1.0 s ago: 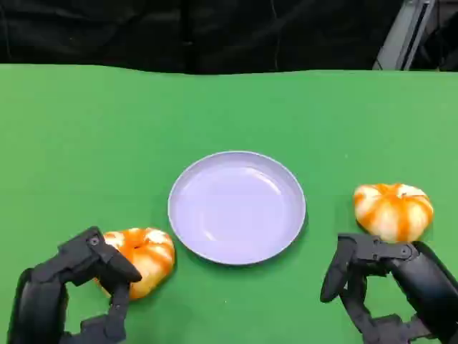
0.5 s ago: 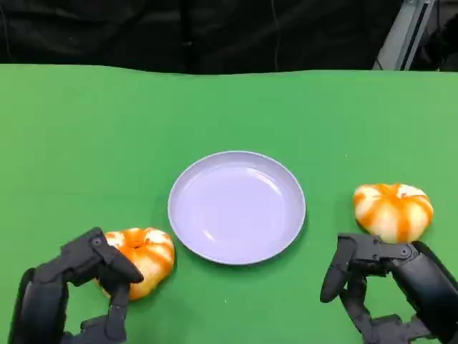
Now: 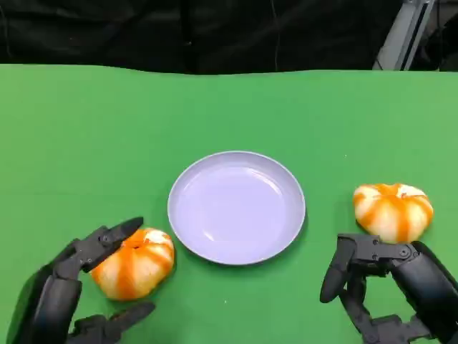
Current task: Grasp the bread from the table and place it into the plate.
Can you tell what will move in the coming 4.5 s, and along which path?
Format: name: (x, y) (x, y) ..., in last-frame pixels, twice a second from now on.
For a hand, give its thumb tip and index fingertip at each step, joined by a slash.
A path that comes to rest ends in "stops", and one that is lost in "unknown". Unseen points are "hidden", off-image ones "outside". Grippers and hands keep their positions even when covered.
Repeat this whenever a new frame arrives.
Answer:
orange striped bread: (133, 263) (133, 263) (133, 263) (129, 242) (145, 205) (202, 184) (222, 215) (222, 223) stops
left robot hand: (153, 306)/(142, 219) (155, 315)/(147, 216) (143, 294)/(154, 240) (143, 271)/(149, 239) (157, 237)/(165, 208) (206, 218)/(223, 180) (218, 245)/(246, 170) (207, 250)/(227, 160) (160, 258)/(174, 213) (123, 271)/(156, 274)
right robot hand: (342, 290)/(325, 300) (341, 291)/(323, 301) (339, 292)/(322, 302) (339, 293)/(321, 304) (337, 295)/(319, 305) (336, 298)/(319, 309) (335, 303)/(318, 314) (331, 308)/(312, 319) (334, 303)/(315, 313) (341, 298)/(323, 307)

